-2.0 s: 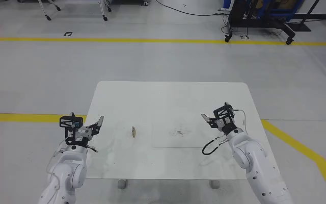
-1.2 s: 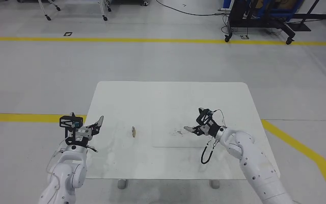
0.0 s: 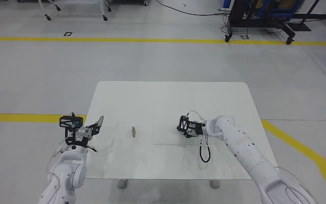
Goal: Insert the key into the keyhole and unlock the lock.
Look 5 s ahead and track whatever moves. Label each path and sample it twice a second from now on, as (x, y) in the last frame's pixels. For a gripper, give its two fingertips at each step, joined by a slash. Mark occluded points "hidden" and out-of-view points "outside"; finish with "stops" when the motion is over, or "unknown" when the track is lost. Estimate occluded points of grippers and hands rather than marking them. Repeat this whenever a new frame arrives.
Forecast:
small silver key: (179, 130) (179, 129) (178, 122) (179, 120) (179, 120) (179, 119) (176, 119) (171, 119) (167, 120) (164, 121) (163, 121)
robot's left gripper: (75, 113)/(107, 117) (75, 113)/(107, 117) (75, 113)/(107, 117) (75, 113)/(107, 117) (115, 112)/(136, 115) (144, 117)/(148, 106) (156, 124)/(154, 123) (161, 126)/(163, 131) (162, 124)/(164, 125) stops
robot's right gripper: (177, 131)/(177, 131) (177, 130)/(177, 130) (177, 120)/(177, 120) (177, 119)/(177, 118) (177, 119)/(177, 118) (177, 119)/(177, 118) (177, 114)/(177, 114) (173, 110)/(173, 110) (169, 112)/(169, 112) (164, 116)/(164, 116) (163, 116)/(163, 116)

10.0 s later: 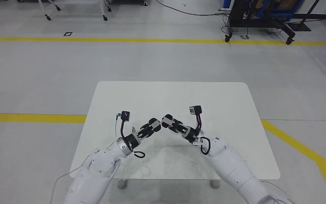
small silver key: (162, 121) (160, 120) (160, 122) (163, 129) (167, 134) (168, 133) (173, 129) (176, 125) stops
robot's left gripper: (161, 121)/(161, 121) (158, 119)/(158, 119) (157, 118)/(157, 118) (162, 130)/(162, 130) (165, 132)/(166, 132) (166, 132)/(166, 132) (161, 128)/(166, 132) (150, 121)/(164, 132) (115, 129)/(140, 133) (128, 127)/(144, 129) (135, 129)/(137, 129)
robot's right gripper: (162, 118)/(162, 118) (163, 118)/(162, 118) (168, 121)/(163, 119) (175, 132)/(174, 124) (170, 135)/(168, 131) (168, 135)/(168, 135) (173, 130)/(173, 130) (177, 127)/(177, 127) stops

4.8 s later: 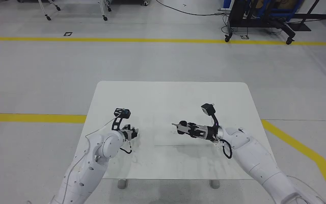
small silver key: (176, 125) (176, 125) (176, 125) (175, 125) (175, 115) (178, 114) (184, 121) (179, 123) (181, 124) (184, 119) (184, 119)
brass padlock: (133, 132) (135, 132) (138, 127) (148, 125) (158, 123) (166, 118) (169, 113) (174, 115) (177, 111) stops
robot's left gripper: (131, 129)/(141, 130) (136, 129)/(136, 129) (138, 125)/(139, 125) (151, 120)/(151, 120) (168, 115)/(168, 115) (168, 115)/(167, 115) (172, 109)/(172, 109) (178, 111)/(178, 111) (180, 107)/(180, 107) stops
robot's right gripper: (177, 127)/(177, 127) (177, 127)/(177, 127) (177, 127)/(177, 127) (176, 127)/(176, 127) (175, 111)/(175, 111) (178, 113)/(178, 112) (184, 123)/(184, 123) (179, 125)/(180, 125) (181, 125)/(181, 125) (183, 120)/(183, 120) (183, 121)/(183, 121)

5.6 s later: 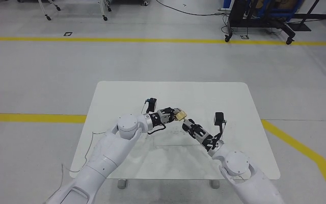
small silver key: (185, 120) (185, 119) (185, 119) (186, 118) (187, 118) (188, 120) (190, 121) (190, 120) (186, 124) (182, 132) (180, 133)
brass padlock: (180, 114) (181, 115) (181, 115) (182, 114) (183, 114) (184, 115) (185, 116) (186, 114) (182, 119) (178, 126) (177, 127)
robot's left gripper: (182, 111)/(182, 110) (183, 112)/(183, 112) (182, 110)/(182, 110) (183, 108)/(183, 108) (185, 110)/(185, 109) (185, 110)/(185, 110) (188, 111)/(188, 111) (186, 109)/(186, 109) (182, 110)/(182, 110) (179, 122)/(179, 122) (171, 122)/(184, 117)
robot's right gripper: (184, 121)/(184, 121) (184, 119)/(184, 119) (186, 115)/(187, 126) (193, 115)/(185, 129) (187, 117)/(185, 122) (188, 119)/(188, 120) (190, 121)/(189, 121) (192, 119)/(190, 121) (232, 104)/(211, 118) (241, 103)/(218, 116) (241, 103)/(218, 116)

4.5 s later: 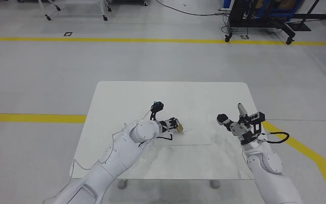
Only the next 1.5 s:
robot's left gripper: (179, 122)/(179, 122) (171, 122)/(184, 117) (160, 98)/(178, 102) (156, 97)/(174, 101)
robot's right gripper: (241, 103)/(218, 116) (241, 103)/(218, 116) (241, 103)/(218, 116) (315, 93)/(269, 92)

